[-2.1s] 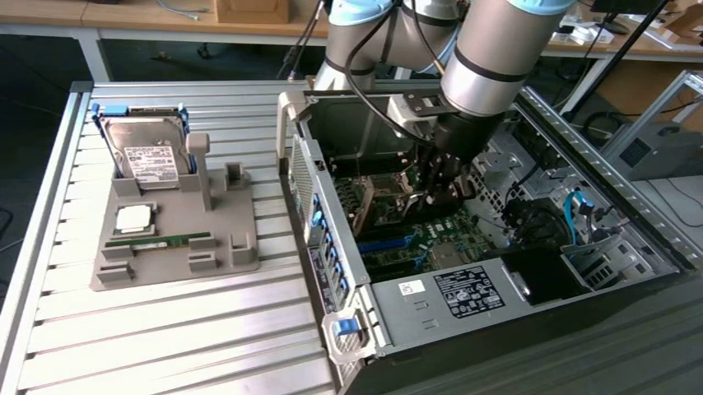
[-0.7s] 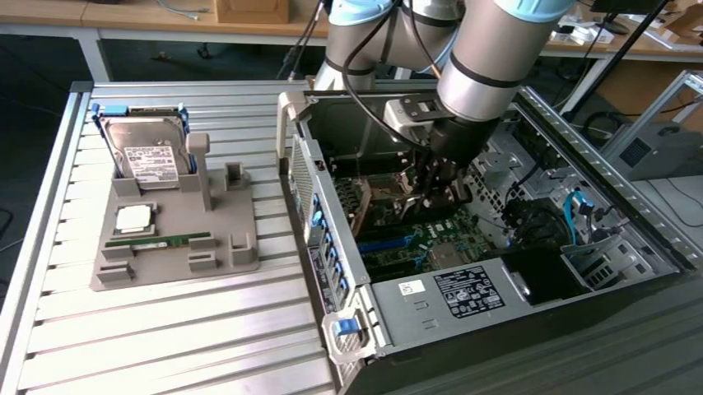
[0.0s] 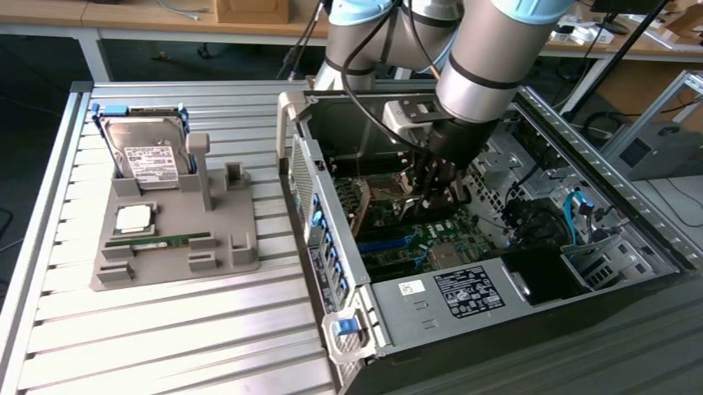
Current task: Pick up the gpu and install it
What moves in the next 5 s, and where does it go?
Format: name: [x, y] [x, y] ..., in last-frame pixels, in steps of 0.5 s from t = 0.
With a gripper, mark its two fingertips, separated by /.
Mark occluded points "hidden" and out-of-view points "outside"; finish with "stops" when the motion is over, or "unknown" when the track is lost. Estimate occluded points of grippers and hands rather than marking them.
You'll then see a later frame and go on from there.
graphics card: [405, 211] [404, 212] [403, 213] [402, 214] [402, 215] [400, 216] [399, 216] [397, 217] [395, 218] stops
gripper: [415, 200]/[420, 210] [414, 202]/[418, 211] [412, 204]/[417, 214] [412, 205]/[416, 215] [411, 205]/[415, 215] [409, 206]/[414, 215] [407, 207]/[411, 217] [405, 207]/[410, 217] [402, 209]/[407, 219] [402, 213]/[406, 223] [400, 214]/[404, 224]

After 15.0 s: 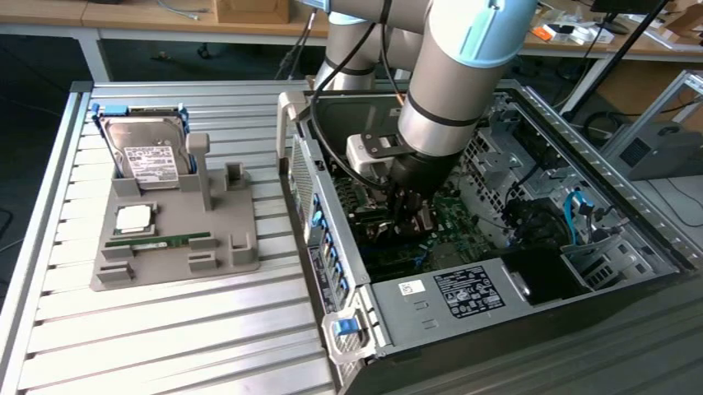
gripper: [388, 225]/[392, 235] [388, 226]/[392, 235] [388, 226]/[392, 236] [388, 226]/[392, 236] [389, 219]/[395, 234] [392, 204]/[398, 218] [396, 201]/[396, 202] [402, 202]/[402, 202] [414, 202]/[415, 202] [423, 201]/[423, 201] [423, 201]/[423, 201]

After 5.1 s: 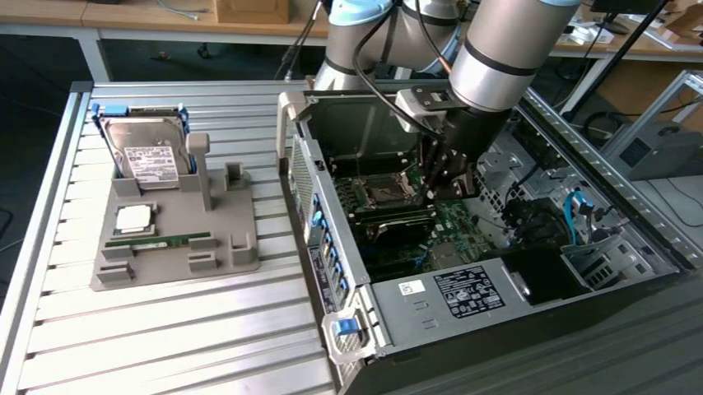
gripper: [423, 201]/[423, 201] [423, 201]/[423, 201] [421, 201]/[421, 201] [411, 203]/[411, 203] [396, 206]/[396, 206] [388, 209]/[388, 209] [382, 213]/[382, 213] [379, 215]/[379, 215] [376, 217]/[376, 217] [373, 220]/[373, 220] [370, 222]/[370, 222]

